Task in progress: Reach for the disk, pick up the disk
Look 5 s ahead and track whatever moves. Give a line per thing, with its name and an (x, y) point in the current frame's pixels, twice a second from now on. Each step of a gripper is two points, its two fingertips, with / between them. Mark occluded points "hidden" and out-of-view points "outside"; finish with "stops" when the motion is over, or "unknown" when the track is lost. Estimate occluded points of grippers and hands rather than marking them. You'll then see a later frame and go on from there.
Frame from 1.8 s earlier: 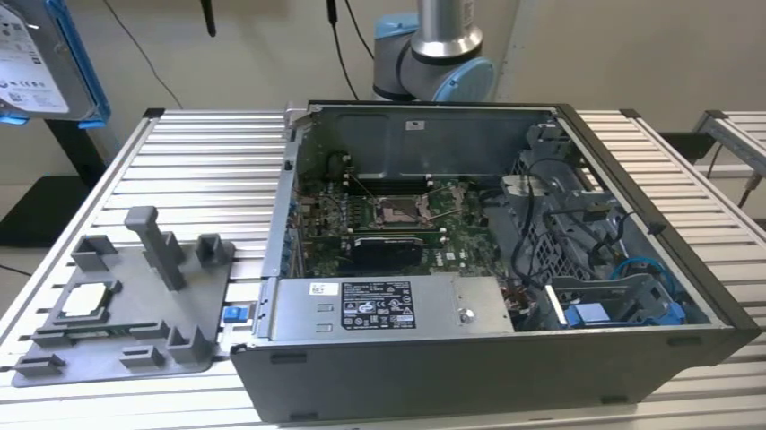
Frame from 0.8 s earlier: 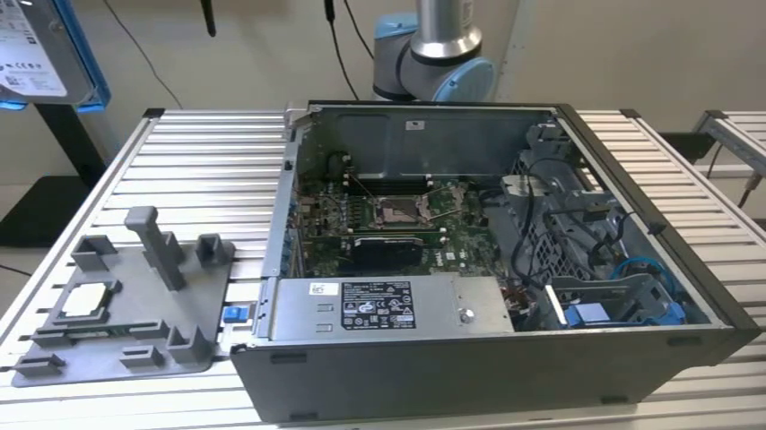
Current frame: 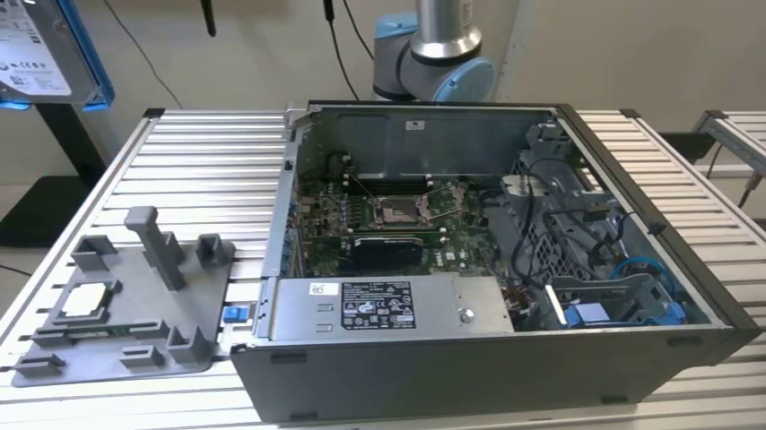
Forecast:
hard disk in blue caddy: (20, 29) (41, 28) (61, 28) (81, 27) (101, 26) (126, 26) (151, 26) (177, 26) (198, 27) (221, 27) (247, 27)
gripper: outside (3, 33)/(3, 33) (28, 33)/(28, 33) (54, 33)/(54, 33) (80, 33)/(80, 33) (106, 33)/(106, 33) (131, 33)/(131, 33) (156, 34)/(156, 34) (181, 34)/(181, 34) (206, 34)/(206, 34) (230, 34)/(230, 34)

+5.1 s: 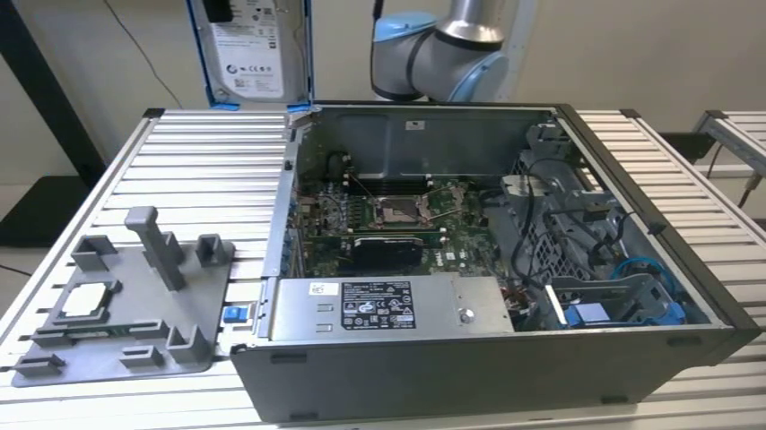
hard disk in blue caddy: (253, 27) (276, 28) (299, 28) (322, 29) (343, 29) (363, 30) (383, 30) (403, 31) (423, 31) (445, 32) (466, 32)
gripper: (235, 34)/(235, 34) (259, 34)/(259, 34) (282, 35)/(282, 35) (305, 36)/(305, 36) (322, 39)/(322, 39) (338, 41)/(338, 41) (360, 41)/(360, 41) (383, 41)/(383, 41) (405, 41)/(405, 41) (426, 40)/(426, 40) (448, 40)/(448, 40)

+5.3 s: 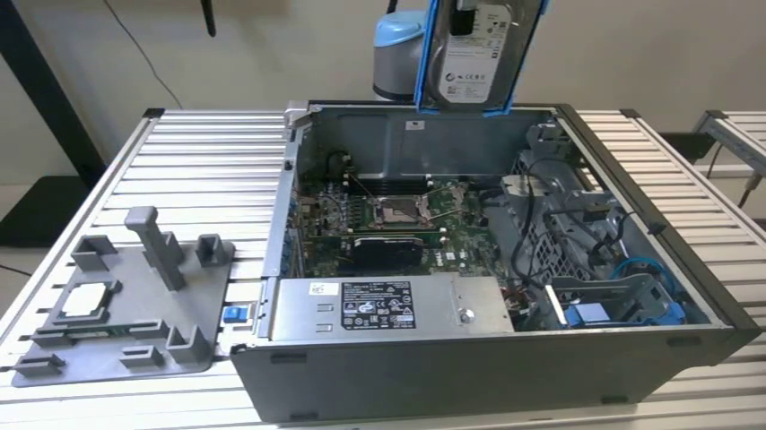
hard disk in blue caddy: (478, 32) (498, 33) (522, 33) (532, 33) (543, 33) (554, 33) (563, 33) (563, 33) (565, 36) (569, 40) (577, 49)
gripper: (460, 40)/(460, 40) (481, 40)/(481, 40) (502, 40)/(502, 40) (523, 40)/(523, 40) (541, 40)/(541, 40) (545, 40)/(545, 40) (545, 40)/(545, 40) (546, 40)/(546, 40) (546, 41)/(546, 41) (550, 46)/(550, 46) (556, 53)/(556, 53)

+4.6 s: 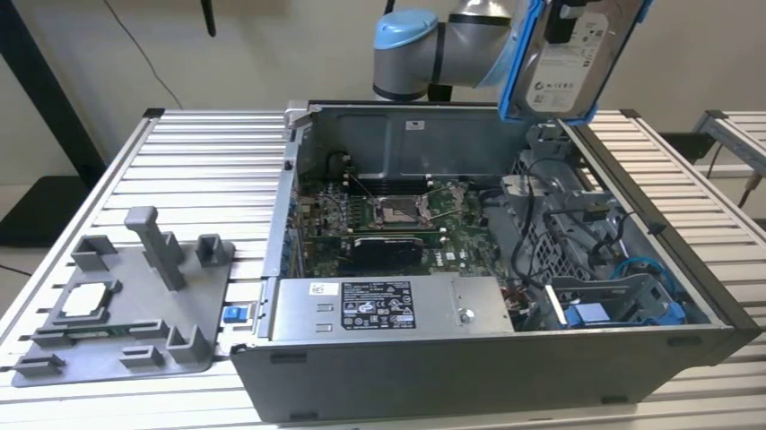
hard disk in blue caddy: (571, 42) (579, 50) (587, 59) (596, 68) (607, 80) (617, 91) (627, 103) (643, 123) (653, 134) (659, 141) (663, 145)
gripper: (551, 47)/(551, 47) (557, 55)/(557, 55) (564, 64)/(564, 64) (571, 73)/(571, 73) (579, 82)/(579, 82) (587, 93)/(587, 93) (599, 109)/(599, 109) (609, 122)/(609, 122) (620, 137)/(620, 137) (629, 149)/(629, 149) (630, 149)/(630, 149)

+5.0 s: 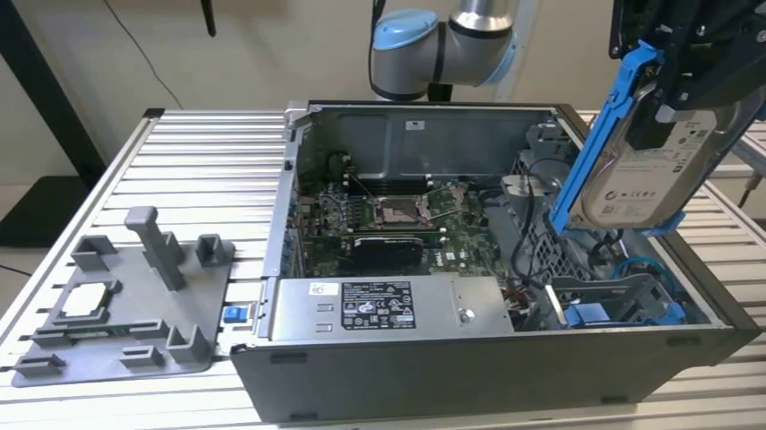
hard disk in blue caddy: (663, 145) (663, 145) (664, 146) (668, 152) (672, 162) (675, 171) (672, 190) (671, 206) (670, 217) (666, 225) (666, 225)
gripper: (630, 149)/(630, 149) (630, 149)/(630, 149) (630, 150)/(630, 150) (635, 156)/(635, 156) (641, 165)/(641, 165) (641, 177)/(641, 177) (640, 192)/(640, 192) (641, 206)/(641, 206) (641, 216)/(641, 216) (638, 222)/(638, 222) (638, 223)/(638, 223)

